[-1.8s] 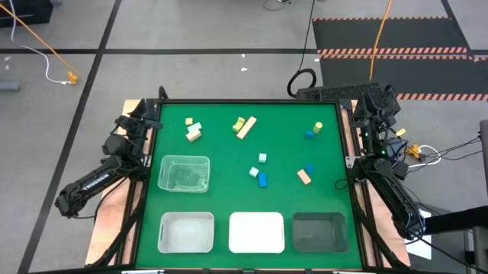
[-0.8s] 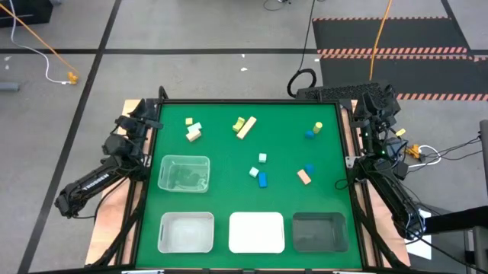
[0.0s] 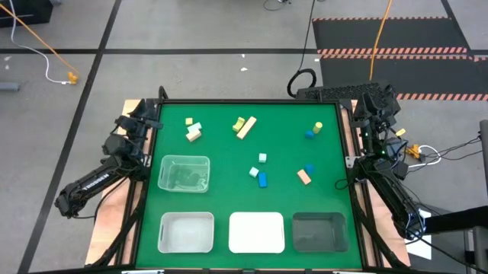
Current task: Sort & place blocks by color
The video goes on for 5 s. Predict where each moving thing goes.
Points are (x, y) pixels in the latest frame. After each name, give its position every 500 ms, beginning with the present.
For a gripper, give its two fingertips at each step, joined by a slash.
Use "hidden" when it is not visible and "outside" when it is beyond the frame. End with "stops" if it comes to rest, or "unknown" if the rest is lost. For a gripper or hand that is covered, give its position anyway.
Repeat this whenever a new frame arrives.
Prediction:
robot's right gripper: (357, 96)/(362, 94) (357, 96)/(362, 94) (360, 95)/(362, 94) (366, 94)/(362, 94) (361, 91)/(360, 91) (338, 83)/(339, 81) (320, 87)/(326, 86) (323, 105)/(332, 103) (319, 120)/(329, 120) (312, 122)/(322, 122) (316, 127)/(321, 127)

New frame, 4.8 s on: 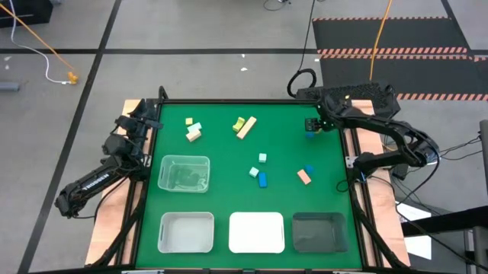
yellow cylinder block: (317, 128) hidden (303, 128) (309, 174) (318, 218) (323, 232) (316, 240) (320, 238) (328, 231) (334, 228) (334, 228)
robot's left gripper: (145, 99)/(153, 100) (145, 99)/(153, 100) (145, 99)/(153, 100) (145, 99)/(153, 100) (145, 99)/(153, 100) (145, 99)/(153, 100) (145, 99)/(153, 100) (144, 98)/(151, 99) (138, 96)/(142, 97) (138, 96)/(137, 98) (163, 89)/(166, 93)
robot's right gripper: (314, 125)/(323, 125) (312, 127)/(317, 127) (301, 126)/(304, 126) (296, 170)/(298, 171) (316, 219)/(318, 217) (324, 232)/(326, 228) (324, 235)/(326, 229) (310, 235)/(309, 230) (298, 225)/(297, 219) (290, 211)/(289, 205) (277, 164)/(279, 159)

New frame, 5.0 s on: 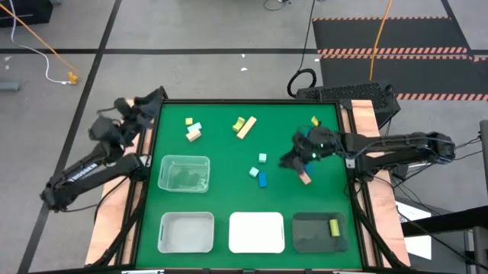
pink rectangular block: (194, 135) (194, 135) (194, 135) (194, 135) (194, 135) hidden hidden (219, 114) (227, 117) (236, 120) (246, 133)
robot's left gripper: (163, 89)/(166, 93) (190, 83)/(197, 88) (194, 102)/(203, 105) (188, 125)/(196, 130) (189, 130)/(197, 135) (190, 134)/(195, 138) (193, 130)/(198, 132) (214, 114)/(217, 117) (226, 117)/(228, 123) (234, 118)/(236, 123) (246, 132)/(247, 137)
robot's right gripper: (277, 164)/(279, 159) (276, 130)/(281, 125) (275, 116)/(280, 110) (276, 112)/(281, 106) (276, 112)/(281, 107) (276, 112)/(281, 107) (276, 112)/(281, 106) (276, 111)/(281, 107) (272, 104)/(277, 99) (264, 117)/(265, 109) (252, 130)/(252, 122)

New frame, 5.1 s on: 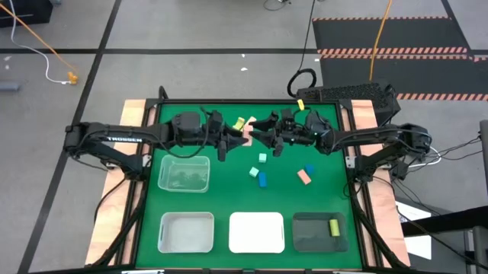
pink rectangular block: (248, 135) (248, 136) (255, 152) (266, 177) (262, 198) (256, 219) (255, 233) (258, 238) stops
robot's left gripper: (247, 135)/(248, 140) (247, 134)/(249, 139) (245, 134)/(249, 143) (222, 131)/(231, 138) (207, 122)/(216, 127) (192, 126)/(202, 132) (191, 127)/(200, 132) (189, 123)/(199, 128) (192, 129)/(201, 134) (192, 127)/(202, 132) (190, 124)/(200, 127)
robot's right gripper: (250, 131)/(250, 123) (249, 138)/(248, 131) (250, 141)/(250, 137) (266, 177)/(265, 173) (262, 200)/(260, 196) (257, 228)/(256, 224) (252, 235)/(251, 227) (255, 229)/(252, 217) (268, 202)/(265, 189) (271, 193)/(268, 181) (269, 190)/(267, 177)

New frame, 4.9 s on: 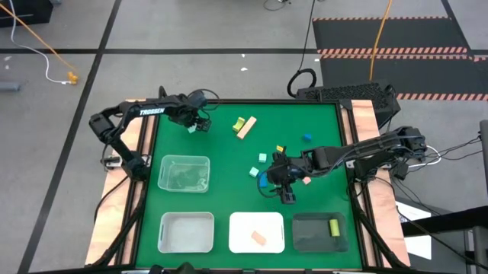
mint rectangular block: (194, 128) (195, 129) (197, 130) (213, 126) (224, 148) (209, 177) hidden hidden (180, 180) stops
pink rectangular block: (304, 177) (304, 177) (304, 177) (304, 177) (304, 177) (304, 177) (304, 177) (304, 177) hidden hidden (268, 166)
robot's left gripper: (190, 123)/(200, 126) (192, 130)/(201, 134) (197, 129)/(202, 130) (213, 124)/(217, 126) (225, 149)/(226, 154) (188, 178)/(191, 183) (176, 178)/(183, 181) (186, 174)/(195, 178) (195, 166)/(202, 171) stops
robot's right gripper: (269, 190)/(268, 178) (269, 190)/(267, 177) (269, 190)/(267, 178) (261, 192)/(261, 180) (251, 186)/(252, 176) (251, 182)/(252, 172) (264, 172)/(269, 164) (304, 177)/(313, 171) (300, 182)/(309, 177) (304, 179)/(308, 177) (272, 171)/(275, 168)

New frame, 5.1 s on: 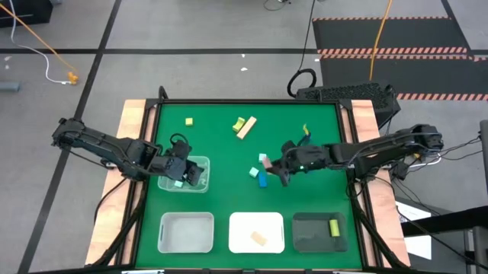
pink rectangular block: (268, 166) (261, 186) (252, 202) (243, 218) (234, 234) stops
robot's left gripper: (197, 164)/(204, 170) (198, 161)/(205, 168) (198, 161)/(204, 168) (198, 161)/(204, 169) (197, 143)/(205, 149) (184, 127)/(194, 128) (189, 127)/(198, 125) (186, 122)/(195, 120) (187, 122)/(195, 120) (186, 122)/(195, 119) (181, 119)/(190, 116)
robot's right gripper: (266, 170)/(268, 166) (261, 191)/(260, 185) (256, 230)/(256, 226) (256, 236)/(255, 225) (253, 222)/(253, 210) (261, 191)/(263, 178) (277, 163)/(281, 150) (280, 147)/(285, 135) (282, 135)/(289, 124) stops

